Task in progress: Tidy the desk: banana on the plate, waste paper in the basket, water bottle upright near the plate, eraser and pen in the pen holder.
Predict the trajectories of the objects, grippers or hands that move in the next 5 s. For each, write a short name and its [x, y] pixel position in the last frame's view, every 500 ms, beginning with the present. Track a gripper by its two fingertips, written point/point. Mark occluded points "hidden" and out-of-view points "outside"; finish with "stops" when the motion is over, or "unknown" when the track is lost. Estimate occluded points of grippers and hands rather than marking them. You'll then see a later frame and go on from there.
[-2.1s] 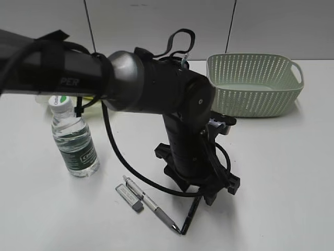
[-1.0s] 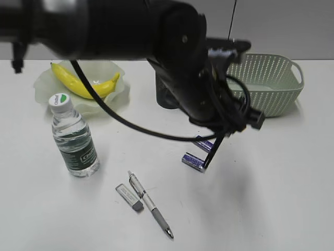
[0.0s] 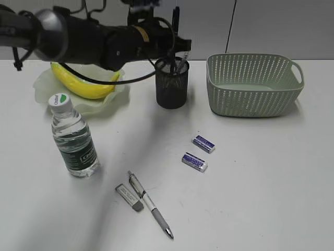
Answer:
black pen: [174, 41] [165, 75] stops
white and grey pen: [151, 204] [151, 204] [151, 204] [151, 204] [151, 204] [151, 204] [151, 204] [151, 204] [151, 204] [153, 184] [161, 110]
robot's left gripper: [175, 43]/[177, 44] [167, 48]/[185, 49] outside outside outside stops
robot's right gripper: outside outside outside outside outside outside [276, 111]/[296, 87] [157, 175]/[179, 152] [148, 210]/[169, 189] [147, 221]/[165, 203] [160, 180]/[165, 176]

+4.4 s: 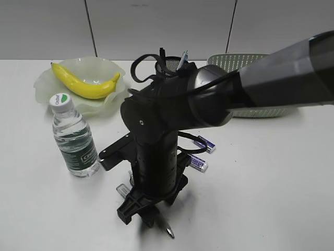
white and grey pen: [151, 204] [159, 130] [167, 56] [165, 21] [164, 36] [168, 51] [168, 64] [168, 73] stops
grey eraser with white sleeve: [129, 198] [126, 201] [123, 205] [122, 207] stops
robot's right gripper: [146, 222]/[166, 202] [155, 207]/[160, 203] [157, 76]/[162, 73] [163, 19]/[167, 18] [167, 47]/[171, 47] [163, 54]/[178, 51] [189, 57]/[209, 52] [261, 95]/[284, 85] outside outside outside

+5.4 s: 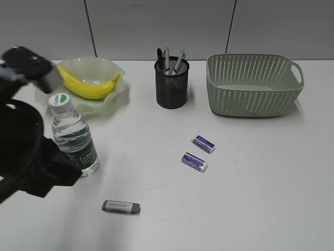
grey eraser with white sleeve: [122, 207] [122, 207] [122, 207] [122, 207] [143, 172] [169, 87] [174, 35] [172, 53] hidden [176, 88] [176, 88]
robot's left gripper: [61, 165]/[72, 176] [111, 168]/[113, 188] [113, 195]/[112, 216] [120, 200]/[120, 219] [134, 188]/[134, 195] [189, 74]/[192, 80] [166, 33]/[172, 35] [169, 46]/[174, 48] [174, 59]/[181, 61] [172, 35]/[191, 39] outside

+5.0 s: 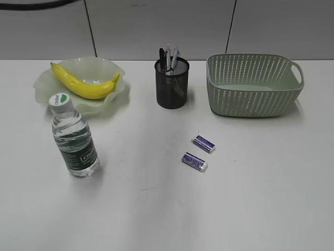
blue and white eraser: [204, 144] [204, 144] [204, 144] [204, 144] [204, 144] [204, 144] [204, 144] [204, 144] [171, 70] [173, 55] [173, 86]
robot's right gripper: outside outside outside outside [242, 98]/[258, 87] [195, 121]/[209, 112] [195, 145]/[209, 136] [200, 146]/[207, 142] [166, 69]/[173, 66] [168, 47]/[176, 45] [167, 60]/[185, 56]

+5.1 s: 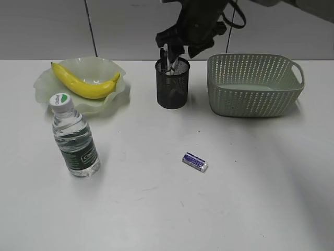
blue and white eraser: [195, 162] [195, 162] [195, 162] [195, 162] [195, 162] [195, 162] [195, 162] [195, 162] [195, 162] [191, 165] [187, 113]
robot's left gripper: outside outside outside outside outside [16, 131]/[30, 141] [143, 97]/[153, 112] [185, 127]/[184, 145] [196, 142]/[195, 159] [194, 153]/[192, 169] [201, 157]/[200, 164]
robot's right gripper: [172, 59]/[190, 55] outside [280, 35]/[307, 27] outside outside stops

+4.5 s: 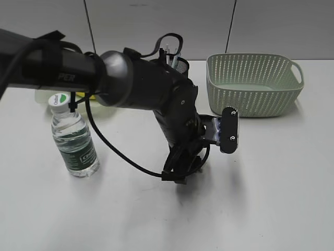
blue and white eraser: [191, 165] [187, 110] [184, 55] [179, 43] [174, 59] [175, 78] [177, 90] stops
robot's left gripper: [195, 153]/[193, 169] [201, 156]/[200, 164] [209, 54]/[213, 61] [175, 32]/[182, 33] [170, 49]/[184, 53] outside outside outside stops

